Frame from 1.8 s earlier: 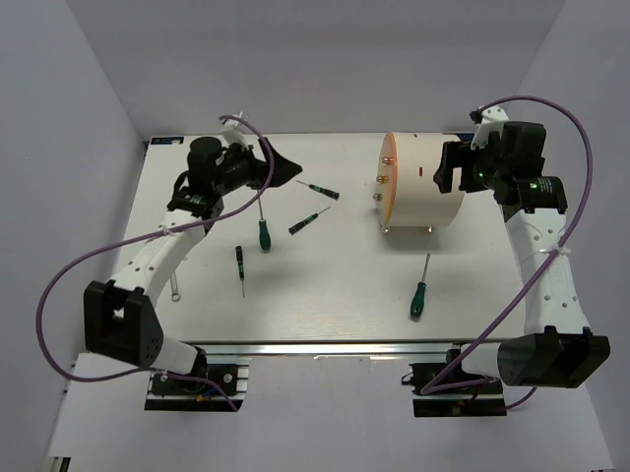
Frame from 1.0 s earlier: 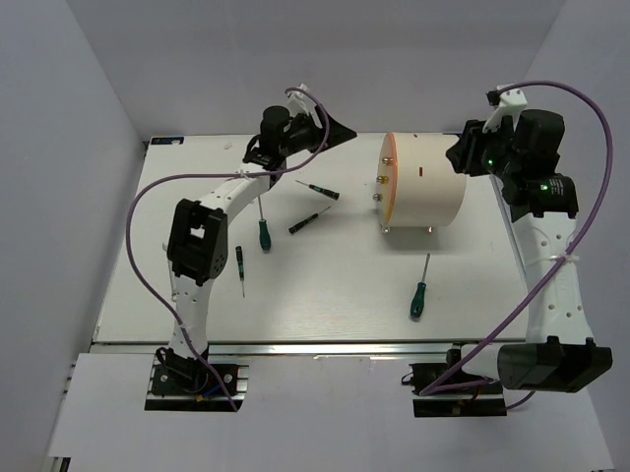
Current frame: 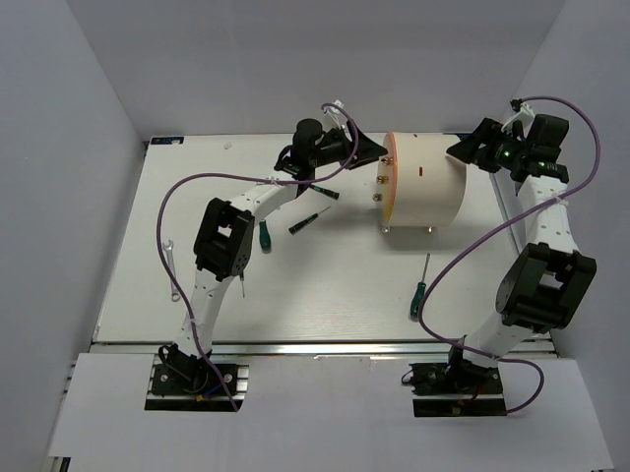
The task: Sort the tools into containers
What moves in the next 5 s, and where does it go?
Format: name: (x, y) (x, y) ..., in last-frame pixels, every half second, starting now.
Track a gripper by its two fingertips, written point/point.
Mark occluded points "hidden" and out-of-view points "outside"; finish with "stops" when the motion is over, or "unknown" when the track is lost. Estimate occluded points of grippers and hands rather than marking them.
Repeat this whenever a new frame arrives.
orange drawer: (398, 167) (398, 167) (398, 167) (391, 168) (379, 170) stops
small black-green precision screwdriver: (240, 268) (240, 268) (240, 268) (240, 268) (240, 268) (240, 268) (240, 268) (240, 268) (241, 269) (255, 254) (292, 202)
robot's left gripper: (379, 157)/(387, 151) (385, 163)/(391, 157) (387, 163)/(390, 161) (379, 165)/(382, 163) (348, 167)/(352, 165) (339, 170)/(350, 163) (274, 147)/(275, 147) (225, 247)/(245, 241) (234, 260)/(251, 257) (244, 257)/(248, 256) (266, 217)/(270, 216)
robot's right gripper: (449, 149)/(464, 155) (447, 154)/(461, 159) (448, 154)/(461, 159) (448, 154)/(461, 159) (447, 154)/(462, 159) (447, 155)/(468, 160) (480, 157)/(505, 152) (374, 163)/(378, 154) (329, 189)/(333, 178) (334, 189)/(339, 175) (345, 168)/(346, 167)

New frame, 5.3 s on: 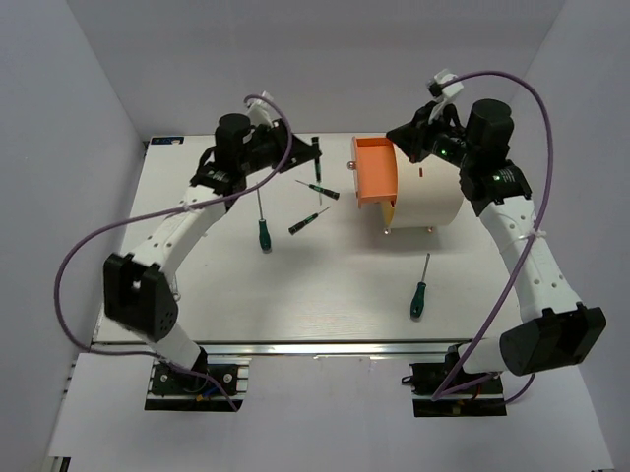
small black-green precision screwdriver: (318, 167) (364, 160) (377, 155) (378, 162) stops
small black-green precision screwdriver: (307, 221) (307, 221) (307, 221) (307, 221) (307, 221) (307, 221) (307, 221) hidden (314, 237) (297, 195) (346, 144)
robot's left gripper: (318, 154)/(320, 153) (379, 143)/(381, 142) (376, 131)/(384, 126) (357, 126)/(359, 125) (216, 185)/(238, 172) (218, 228)/(241, 215) (216, 238)/(241, 226) (213, 236)/(239, 225) (214, 236)/(239, 224) (216, 230)/(239, 215) (252, 212)/(269, 196)
robot's right gripper: (386, 133)/(386, 133) (405, 139)/(405, 139) (406, 142)/(406, 142) (376, 164)/(384, 151) (296, 213)/(290, 186) (309, 231)/(300, 217) (305, 232)/(297, 221) (314, 247)/(307, 241) (310, 249)/(307, 246) (279, 198)/(278, 192) (345, 108)/(349, 106)

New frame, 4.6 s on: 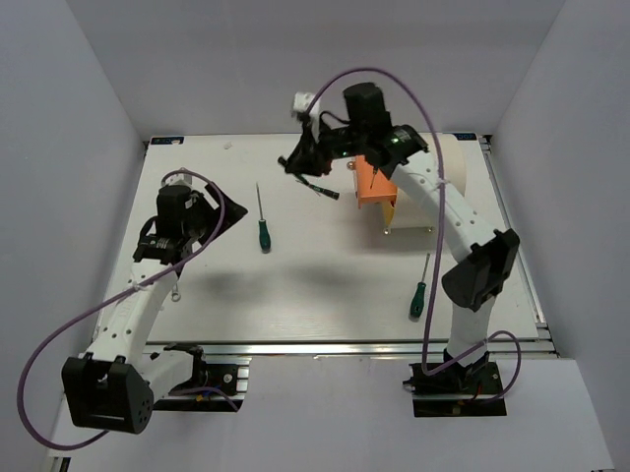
small black-green precision screwdriver: (297, 174) (365, 133) (383, 151) (393, 167) (392, 170) (381, 167) stops
small black-green precision screwdriver: (320, 190) (320, 190) (320, 190) (320, 190) (320, 190) (320, 190) (319, 190) (308, 192) (292, 195) (280, 193) (277, 191)
robot's left gripper: (225, 224)/(245, 209) (272, 206)/(289, 191) (294, 201)/(309, 183) (313, 194)/(324, 179) (318, 195)/(325, 186) (332, 175)/(332, 175) (332, 185)/(332, 185) (320, 203)/(320, 203) (301, 172)/(311, 165) (259, 188)/(279, 187) (269, 189)/(286, 194)
robot's right gripper: (285, 169)/(286, 164) (359, 111)/(364, 110) (378, 138)/(389, 137) (376, 143)/(394, 139) (380, 158)/(398, 153) (385, 161)/(403, 155) (388, 163)/(407, 157) (389, 164)/(407, 158) (390, 166)/(408, 160) stops

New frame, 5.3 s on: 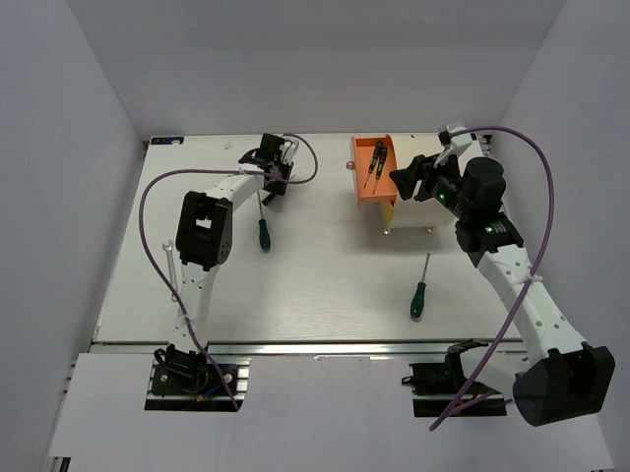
orange drawer: (375, 170) (375, 170) (375, 170) (375, 170) (375, 170) (375, 170) (375, 170) (377, 170) (386, 169) (392, 168) (392, 168)
small black-green precision screwdriver: (278, 191) (285, 178) (339, 153) (362, 150) (362, 164) (361, 174) (361, 174) (365, 174) (376, 174) hidden hidden
robot's left gripper: (275, 190)/(281, 192) (285, 180)/(287, 180) (339, 137)/(340, 136) (361, 144)/(363, 142) (367, 148)/(373, 143) (339, 138)/(342, 136) (319, 166)/(332, 159) (339, 168)/(348, 162) (368, 163)/(375, 157) (379, 161)/(383, 156) (363, 170)/(370, 162)
robot's right gripper: (391, 172)/(410, 166) (403, 175)/(407, 174) (409, 179)/(409, 179) (415, 177)/(415, 177) (417, 178)/(417, 178) (402, 165)/(424, 159) (439, 139)/(462, 143) (452, 150)/(461, 154) (451, 150)/(456, 153) stops

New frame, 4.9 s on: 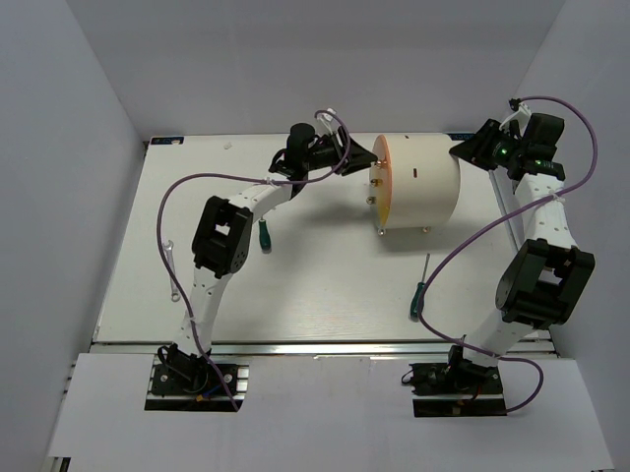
yellow drawer: (385, 188) (385, 188) (386, 188) (385, 187) (372, 185) (366, 185) stops
robot's left gripper: (370, 164)/(376, 157) (358, 174)/(366, 166) (369, 185)/(377, 177) (375, 183)/(378, 180) (356, 185)/(359, 182) (338, 187)/(345, 180) (301, 172)/(313, 161) (222, 181)/(250, 168) (171, 226)/(197, 206) (179, 245)/(204, 226) (180, 252)/(205, 233)
robot's right gripper: (450, 150)/(455, 153) (450, 151)/(455, 153) (450, 151)/(455, 153) (451, 151)/(456, 153) (451, 151)/(456, 153) (446, 151)/(463, 158) (454, 153)/(479, 156) (477, 188)/(499, 178) (404, 280)/(410, 274) (395, 295)/(400, 268) (418, 317)/(403, 298)

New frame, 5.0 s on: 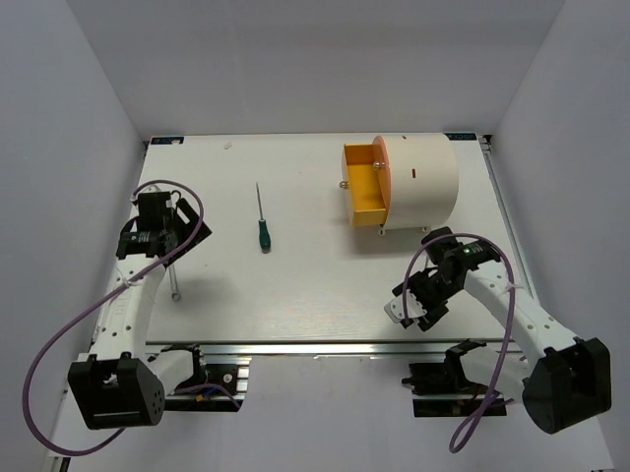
large green-handled screwdriver: (420, 290) (419, 289) (416, 287) (365, 241) (324, 159) (357, 173) (371, 183) hidden hidden hidden hidden
robot's left gripper: (180, 252)/(205, 233) (181, 255)/(206, 236) (185, 255)/(208, 234) (193, 248)/(215, 228) (196, 246)/(218, 226) (199, 241)/(220, 221) (224, 244)/(243, 230) (242, 242)/(266, 235) (255, 235)/(271, 234) (256, 237)/(266, 238) (261, 234)/(271, 234)
robot's right gripper: (418, 317)/(403, 298) (427, 317)/(410, 299) (415, 307)/(407, 298) (333, 266)/(327, 254) (308, 149)/(313, 140) (341, 159)/(351, 153) (346, 168)/(360, 157) (355, 187)/(358, 167) (350, 206)/(349, 185) (354, 198)/(354, 178) (359, 198)/(360, 178)

